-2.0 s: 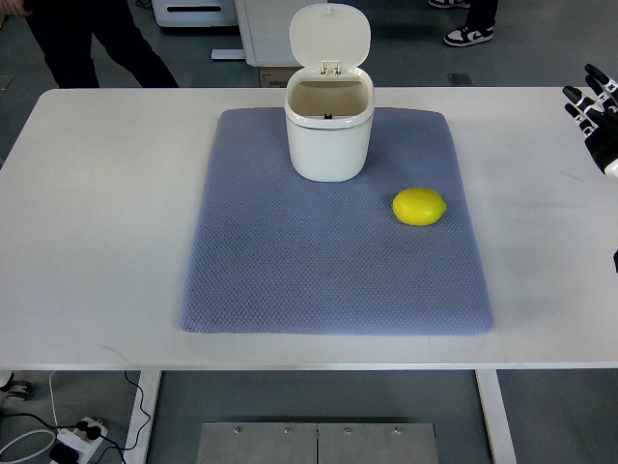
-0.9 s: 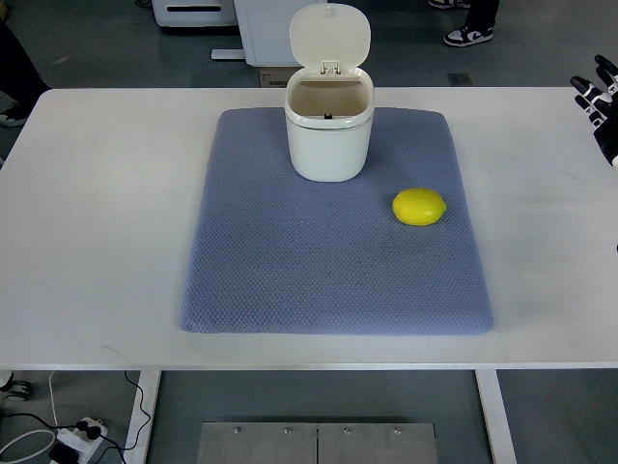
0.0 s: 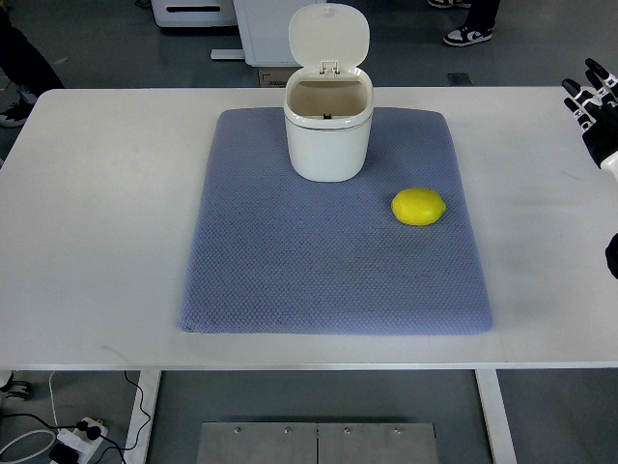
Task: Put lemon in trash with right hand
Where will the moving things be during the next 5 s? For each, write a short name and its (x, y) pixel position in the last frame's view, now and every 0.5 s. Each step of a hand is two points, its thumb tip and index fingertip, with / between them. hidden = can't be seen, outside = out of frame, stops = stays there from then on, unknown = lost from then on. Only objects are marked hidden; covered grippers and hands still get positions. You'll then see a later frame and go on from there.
yellow lemon: (419, 207) (419, 207) (419, 207) (419, 207) (419, 207) (419, 207) (419, 207) (420, 208) (420, 200) (440, 183) (482, 118)
black and white robot hand: (564, 82)/(587, 61) (510, 118)/(529, 79) (481, 167)/(490, 117) (463, 204)/(461, 149) (439, 220)/(433, 166) (417, 231)/(409, 179) (416, 227)/(407, 181) (415, 229)/(406, 187) (414, 221)/(406, 182) (433, 202)/(426, 163) (473, 140)/(468, 97)

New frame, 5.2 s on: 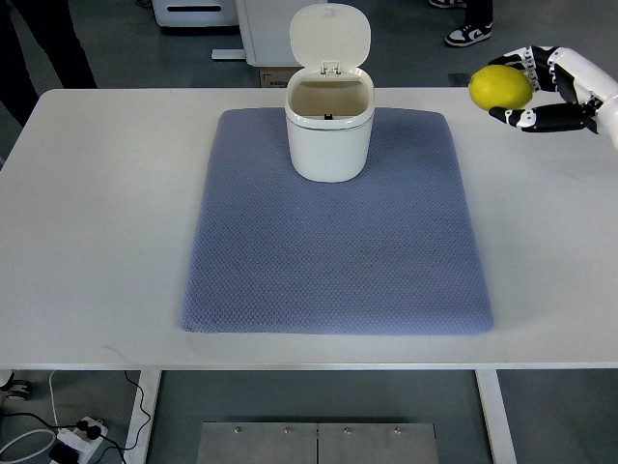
yellow lemon: (500, 88) (437, 54) (355, 67) (324, 67) (326, 87) (328, 107) (329, 120) hidden hidden hidden hidden
black and white robot hand: (491, 111)/(487, 66) (430, 78)/(422, 29) (349, 89)/(339, 44) (317, 87)/(309, 45) (324, 95)/(318, 51) (331, 103)/(326, 57) (343, 113)/(338, 63) (376, 117)/(370, 65) (438, 114)/(439, 67) (496, 113)/(513, 78) (503, 108)/(524, 85)

